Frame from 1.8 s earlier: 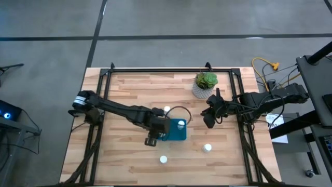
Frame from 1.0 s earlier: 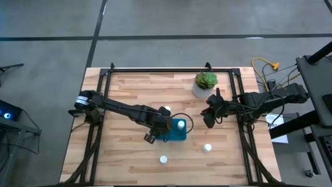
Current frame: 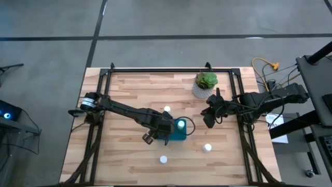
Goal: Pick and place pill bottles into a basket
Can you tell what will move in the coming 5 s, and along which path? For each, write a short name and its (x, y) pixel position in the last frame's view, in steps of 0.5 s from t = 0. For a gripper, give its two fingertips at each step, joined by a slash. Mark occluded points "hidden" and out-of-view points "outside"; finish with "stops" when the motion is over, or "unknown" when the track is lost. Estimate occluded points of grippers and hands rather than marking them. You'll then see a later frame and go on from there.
robot's left gripper: (163, 130)/(160, 134) (163, 131)/(159, 134) (163, 131)/(159, 135) (163, 131)/(159, 136) (164, 132)/(160, 136) (165, 130)/(161, 135) (168, 118)/(166, 124) (163, 113)/(164, 120) (160, 120)/(162, 127) (159, 123)/(160, 130) (159, 125)/(160, 132)
robot's right gripper: (201, 114)/(202, 112) (201, 113)/(202, 111) (200, 113)/(201, 111) (200, 113)/(201, 111) (200, 113)/(201, 111) (200, 113)/(201, 111) (201, 117)/(201, 115) (204, 138)/(204, 135) (206, 150)/(208, 144) (206, 142)/(212, 137) (205, 145)/(211, 140)

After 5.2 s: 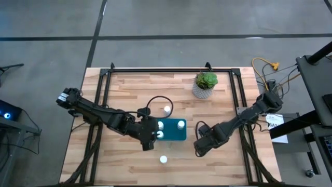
robot's left gripper: (159, 126)/(160, 133) (158, 127)/(159, 134) (158, 127)/(159, 134) (158, 127)/(159, 134) (157, 126)/(158, 134) (157, 129)/(157, 136) (149, 128)/(150, 135) (147, 129)/(148, 136) (146, 132)/(147, 139) stops
robot's right gripper: (206, 147)/(212, 143) (205, 149)/(211, 145) (204, 151)/(209, 148) (204, 152)/(208, 149) (199, 152)/(202, 148) (189, 136)/(192, 132) (181, 133)/(184, 129) (179, 134)/(181, 130) (178, 135)/(179, 130) (180, 135)/(181, 130) (181, 136)/(182, 131)

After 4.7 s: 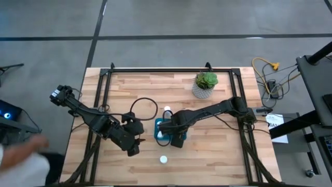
robot's left gripper: (144, 132)/(145, 139) (144, 132)/(145, 139) (144, 132)/(145, 139) (144, 132)/(145, 139) (146, 128)/(147, 135) (155, 108)/(156, 115) (153, 113)/(154, 120) (148, 121)/(150, 128) (148, 127)/(150, 134) (146, 132)/(147, 139) (146, 132)/(147, 139)
robot's right gripper: (179, 135)/(181, 130) (180, 136)/(182, 131) (179, 138)/(181, 131) (180, 136)/(182, 130) (184, 122)/(187, 116) (192, 121)/(195, 117) (177, 112)/(180, 108) (169, 108)/(172, 104) (163, 109)/(167, 102) (165, 112)/(169, 105) (165, 113)/(170, 106)

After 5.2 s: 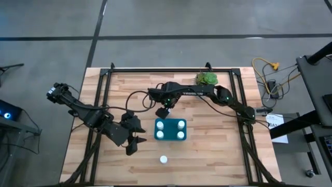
robot's right gripper: (166, 113)/(170, 107) (166, 113)/(170, 108) (166, 113)/(169, 109) (166, 112)/(169, 108) (167, 111)/(170, 106) (168, 121)/(170, 115) (169, 126)/(172, 121) stops

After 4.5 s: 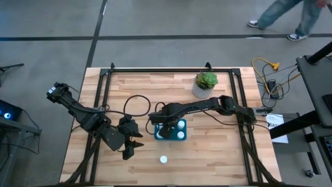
robot's left gripper: (143, 137)/(144, 144) (143, 137)/(144, 144) (143, 137)/(144, 144) (143, 138)/(143, 145) (143, 138)/(143, 145) (143, 138)/(143, 145) (143, 138)/(144, 145) (150, 143)/(151, 150) (161, 155)/(162, 162) (165, 161)/(167, 166) (169, 167)/(171, 172)
robot's right gripper: (169, 128)/(172, 123) (169, 127)/(172, 122) (168, 127)/(172, 122) (169, 128)/(173, 121) (169, 122)/(173, 115) (179, 100)/(184, 93) (206, 84)/(208, 79) (220, 90)/(219, 87) (226, 99)/(226, 98) (230, 106)/(230, 105) (233, 106)/(233, 105)

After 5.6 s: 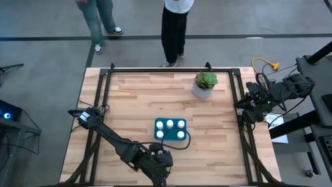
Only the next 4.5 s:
robot's left gripper: (169, 167)/(170, 172) (167, 162)/(168, 168) (163, 156)/(165, 168) (163, 155)/(164, 167) (166, 153)/(167, 164) (164, 153)/(165, 164) (164, 153)/(165, 164) (164, 154)/(164, 165) (165, 157)/(165, 163) (165, 156)/(166, 163)

